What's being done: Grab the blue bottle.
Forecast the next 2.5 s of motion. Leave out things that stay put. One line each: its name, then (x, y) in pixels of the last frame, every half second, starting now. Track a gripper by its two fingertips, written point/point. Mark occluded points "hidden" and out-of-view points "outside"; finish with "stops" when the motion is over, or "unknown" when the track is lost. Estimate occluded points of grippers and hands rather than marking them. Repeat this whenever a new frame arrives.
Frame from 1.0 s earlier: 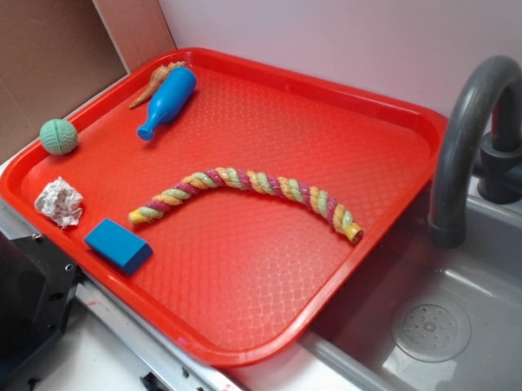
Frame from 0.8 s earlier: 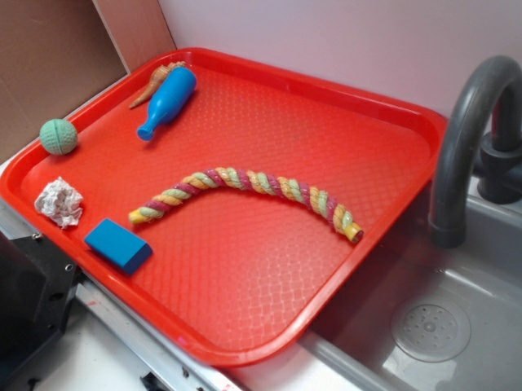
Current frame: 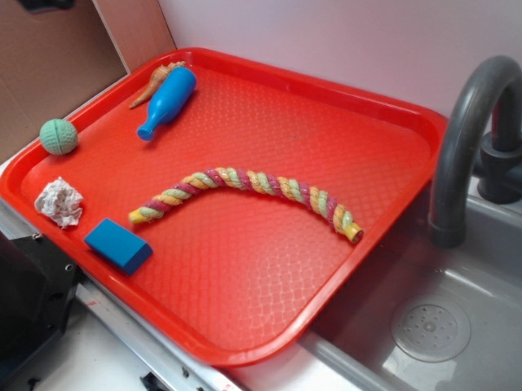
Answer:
blue bottle: (169, 101) (169, 101) (169, 101) (169, 101) (170, 101) (147, 67)
robot's right gripper: outside/(60, 5) (56, 29)/(115, 15) (107, 67)/(159, 56) (138, 104)/(188, 99) (157, 113)/(195, 110) (138, 84)/(177, 82)

